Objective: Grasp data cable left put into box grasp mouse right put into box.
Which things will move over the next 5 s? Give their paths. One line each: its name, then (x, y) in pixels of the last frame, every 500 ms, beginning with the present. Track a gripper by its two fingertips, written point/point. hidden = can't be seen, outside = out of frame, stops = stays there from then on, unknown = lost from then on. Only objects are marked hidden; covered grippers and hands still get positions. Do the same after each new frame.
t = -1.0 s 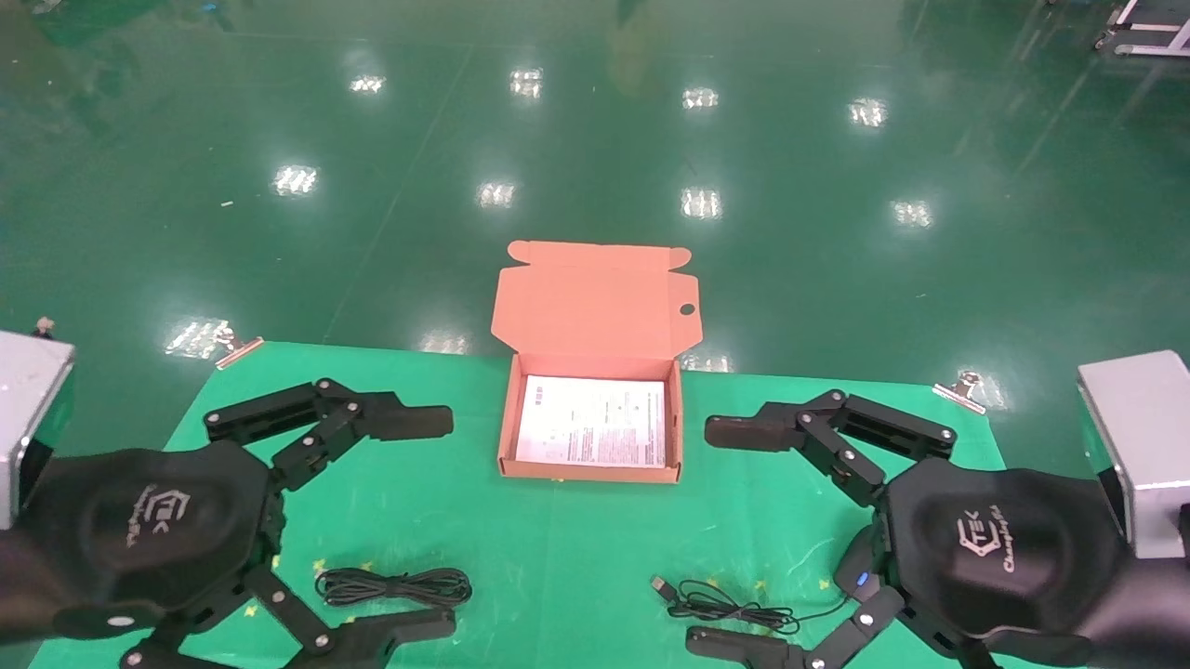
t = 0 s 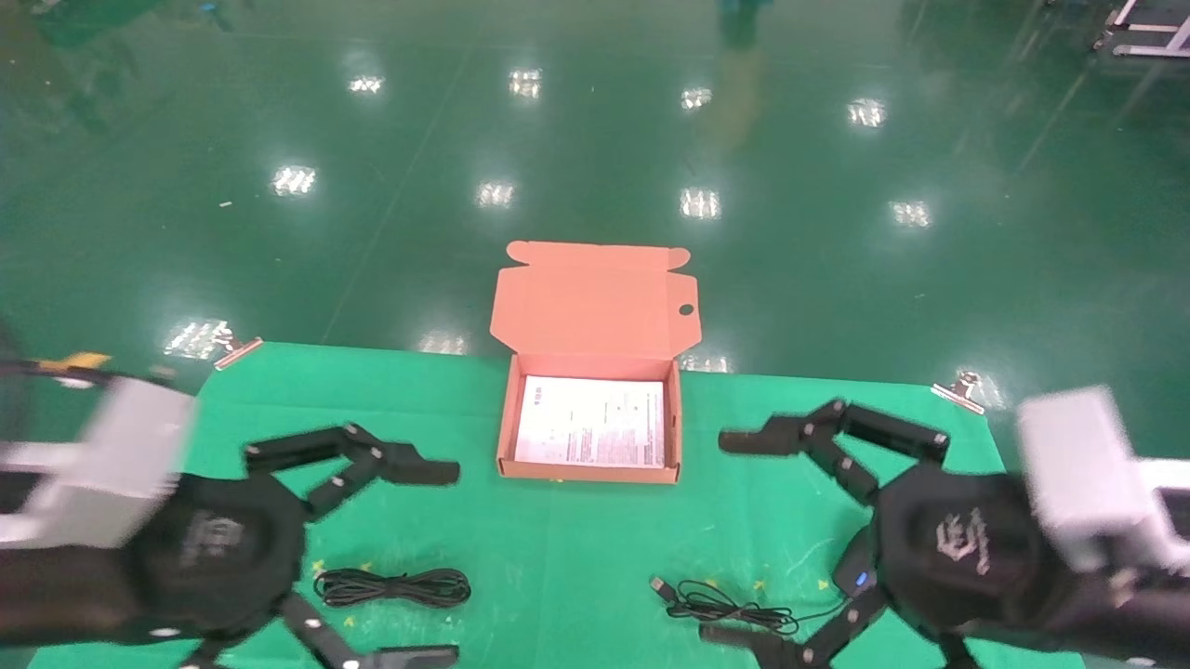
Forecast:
coiled black data cable: (392, 587) (392, 587) (392, 587) (392, 587) (392, 587) (393, 587) (395, 586) (397, 579) (383, 482) (405, 284) (397, 220)
black wired mouse: (868, 563) (868, 563) (868, 563) (868, 563) (868, 563) (868, 563) (868, 563) (868, 563) (875, 516) (737, 321) (629, 244)
robot's left gripper: (448, 654)/(458, 511) (394, 649)/(421, 547) (382, 634)/(401, 550) (394, 626)/(399, 552) (377, 620)/(378, 550) (373, 622)/(373, 556) (378, 613)/(378, 563) (381, 598)/(381, 578) (366, 513)/(366, 505) (391, 282)/(390, 275) (398, 172)/(396, 163)
robot's right gripper: (724, 628)/(729, 487) outside/(756, 570) outside/(763, 585) (760, 663)/(739, 582) (763, 656)/(743, 580) (766, 653)/(747, 581) (759, 644)/(746, 590) (752, 629)/(746, 605) (784, 509)/(783, 502) (706, 220)/(707, 213) (599, 86)/(600, 77)

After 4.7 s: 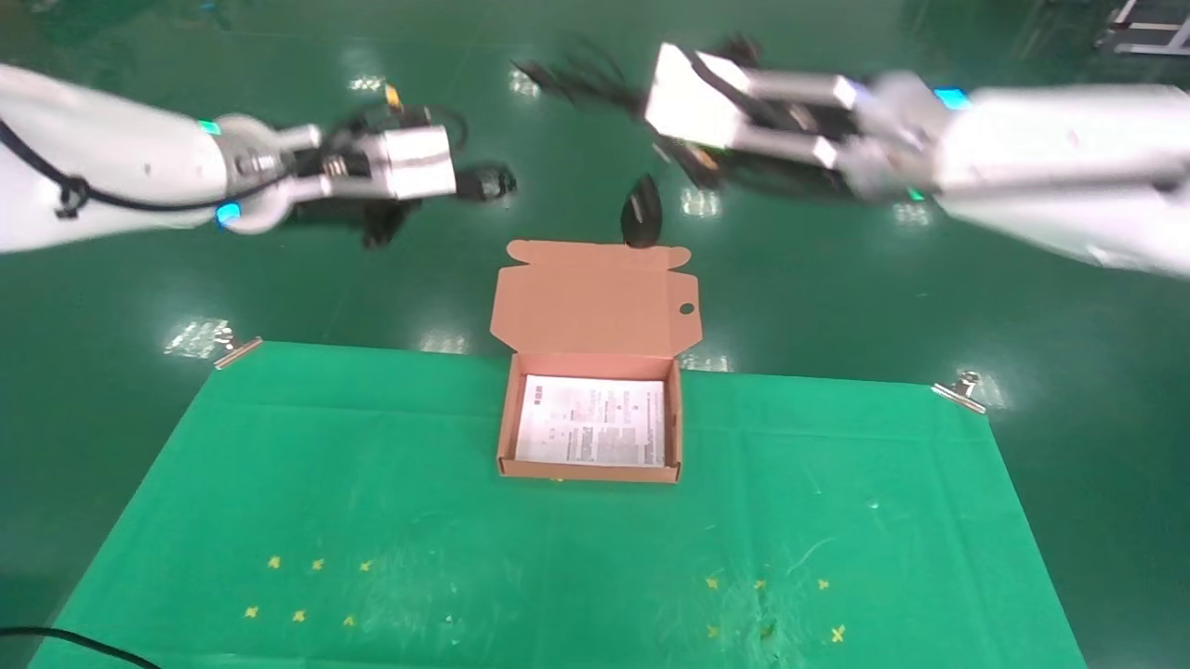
coiled black data cable: (426, 193) (378, 237) (331, 281) (312, 294) (325, 301) (435, 317) (538, 341) (598, 389) (588, 420) stops
black wired mouse: (642, 212) (620, 266) (599, 320) (583, 386) (569, 441) (561, 444) stops
robot's left gripper: (401, 217)/(400, 209) (386, 189)/(384, 181) (306, 288)/(305, 280) (265, 313)/(264, 305) (265, 314)/(264, 306) (342, 325)/(341, 318) (526, 349)/(526, 342) (573, 378)/(574, 371) (544, 267)/(542, 248) (503, 243)/(484, 200) (518, 340)/(484, 285)
robot's right gripper: (649, 136)/(651, 127) (583, 105)/(584, 96) (556, 213)/(557, 205) (525, 313)/(525, 306) (573, 381)/(575, 375) (597, 380)/(600, 369) (738, 289)/(754, 255) (802, 291)/(833, 225) (790, 234)/(828, 154) (776, 207)/(815, 124) (734, 321)/(772, 248)

